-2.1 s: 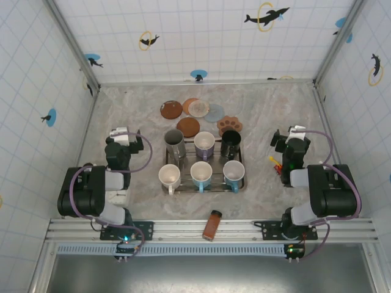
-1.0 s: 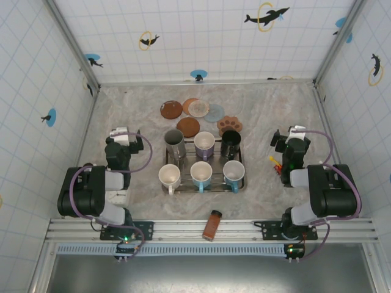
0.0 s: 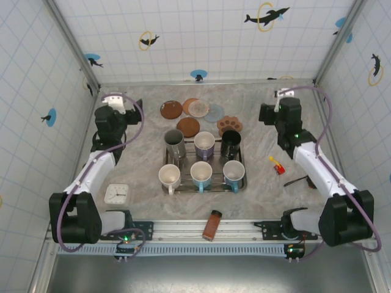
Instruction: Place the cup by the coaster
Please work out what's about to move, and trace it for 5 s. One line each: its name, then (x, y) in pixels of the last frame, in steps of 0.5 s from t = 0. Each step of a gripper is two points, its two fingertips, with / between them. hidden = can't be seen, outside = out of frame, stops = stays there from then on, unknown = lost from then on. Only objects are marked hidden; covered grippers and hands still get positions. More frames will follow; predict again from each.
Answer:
paw-shaped cork coaster: (230, 125) (230, 125) (230, 125) (230, 125) (230, 125) (233, 126) (240, 124) (250, 121) (255, 118) stops
robot's left gripper: (121, 102)/(141, 101) (152, 102)/(168, 104) (159, 101)/(173, 104) (161, 101)/(175, 104) (162, 102)/(176, 104) (164, 103)/(178, 105) (166, 103)/(179, 105) (167, 100)/(180, 102) (169, 100)/(182, 102) (171, 101)/(184, 104) (172, 102)/(185, 105)
robot's right gripper: (263, 105)/(285, 105) (226, 100)/(241, 98) (220, 116)/(232, 114) (217, 126)/(229, 123) (219, 130)/(230, 126) (220, 129)/(231, 125) (229, 126)/(241, 122) (238, 121)/(250, 118) (244, 117)/(255, 115) (245, 120)/(257, 116) (246, 121)/(258, 118)

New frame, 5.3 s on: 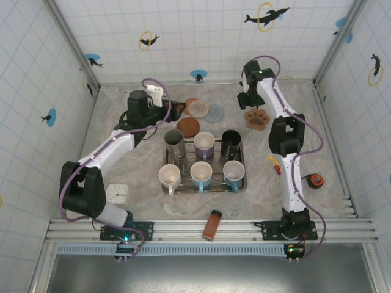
paw-shaped cork coaster: (257, 119) (257, 119) (257, 119) (257, 119) (257, 119) (259, 120) (263, 120) stops
blue-grey round coaster: (213, 113) (213, 113) (215, 113) (221, 114) (227, 114) (234, 117) (239, 118) stops
robot's right gripper: (242, 108)/(255, 105) (219, 103)/(221, 103) (215, 108)/(215, 108) (217, 110)/(218, 110) (230, 110)/(230, 110) (239, 114)/(239, 114) (242, 114)/(242, 114) (244, 110)/(244, 110) (223, 102)/(229, 101) (207, 103)/(216, 104) (207, 105)/(215, 107)

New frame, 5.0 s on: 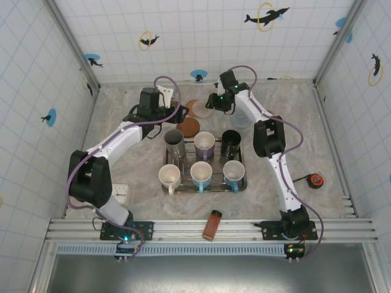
cream woven coaster: (203, 109) (202, 109) (201, 109) (210, 104) (219, 113) (223, 120) (221, 121) stops
robot's left gripper: (175, 108)/(188, 111) (175, 106)/(188, 108) (175, 106)/(188, 109) (175, 106)/(188, 108) (176, 106)/(190, 109) (176, 106)/(190, 109) (176, 106)/(190, 109) (177, 106)/(190, 109) (178, 102)/(191, 105) (185, 114)/(198, 119) (187, 120)/(199, 127)
robot's right gripper: (207, 106)/(215, 108) (208, 107)/(213, 109) (210, 107)/(210, 107) (217, 99)/(217, 100) (227, 110)/(227, 110) (232, 116)/(232, 116) (228, 117)/(231, 117) (226, 111)/(234, 112) (232, 110)/(240, 110) (233, 113)/(241, 114) (233, 115)/(241, 115)

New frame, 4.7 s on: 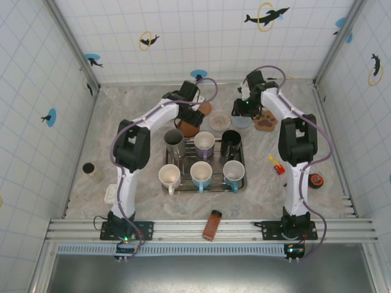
orange round coaster: (200, 108) (200, 108) (200, 108) (200, 108) (200, 108) (200, 108) (200, 108) (200, 110) (200, 114) (199, 116) (200, 117)
brown wooden coaster: (188, 127) (188, 127) (187, 127) (183, 126) stops
robot's left gripper: (188, 117)/(201, 123) (187, 120)/(199, 126) (187, 120)/(199, 127) (185, 117)/(196, 124) (182, 113)/(192, 119) (173, 111)/(183, 116) (164, 110)/(174, 115) (158, 113)/(168, 117) (157, 112)/(168, 115) (157, 123)/(168, 125) (161, 123)/(171, 125)
robot's right gripper: (232, 114)/(241, 115) (233, 115)/(241, 115) (233, 115)/(242, 116) (233, 116)/(242, 117) (232, 116)/(240, 117) (215, 96)/(221, 97) (204, 100)/(207, 101) (199, 105)/(201, 105) (199, 109)/(201, 110) (198, 116)/(200, 116) (196, 116)/(201, 117)

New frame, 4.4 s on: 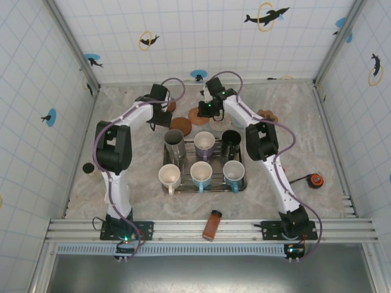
brown wooden coaster: (180, 126) (180, 126) (180, 126) (180, 126) (180, 126) (180, 126) (178, 125) (175, 122) (173, 120) stops
robot's left gripper: (156, 120)/(168, 123) (160, 124)/(171, 125) (162, 122)/(172, 123) (166, 124)/(175, 124) (168, 124)/(177, 125) (169, 124)/(177, 124) (169, 123)/(176, 123) (167, 117)/(172, 116) (164, 115)/(170, 113) (154, 100)/(163, 99) (158, 87)/(169, 88)
robot's right gripper: (198, 115)/(200, 115) (197, 116)/(201, 116) (191, 122)/(198, 122) (187, 126)/(194, 126) (185, 128)/(191, 128) (186, 131)/(192, 131) (184, 131)/(190, 132) (180, 127)/(185, 129) (177, 123)/(183, 126) (177, 121)/(184, 124) (183, 111)/(190, 113)

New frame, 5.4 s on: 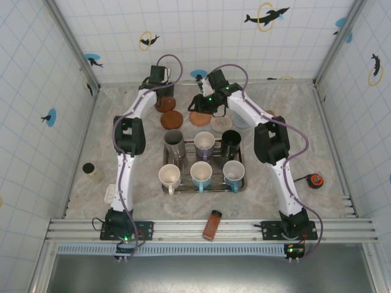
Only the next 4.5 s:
glossy dark brown coaster: (165, 103) (165, 103) (165, 104) (162, 106) (158, 108) (153, 111) (150, 113) stops
robot's left gripper: (164, 88)/(173, 89) (176, 93)/(184, 95) (175, 92)/(183, 94) (174, 95)/(181, 97) (170, 98)/(177, 99) (165, 103)/(173, 104) (163, 107)/(171, 107) (147, 95)/(157, 94) (146, 100)/(155, 98) (150, 103)/(159, 103)
robot's right gripper: (189, 109)/(197, 111) (192, 114)/(200, 115) (194, 115)/(202, 116) (195, 116)/(203, 118) (195, 116)/(203, 118) (194, 117)/(202, 119) (193, 117)/(201, 119) (191, 116)/(199, 117) stops

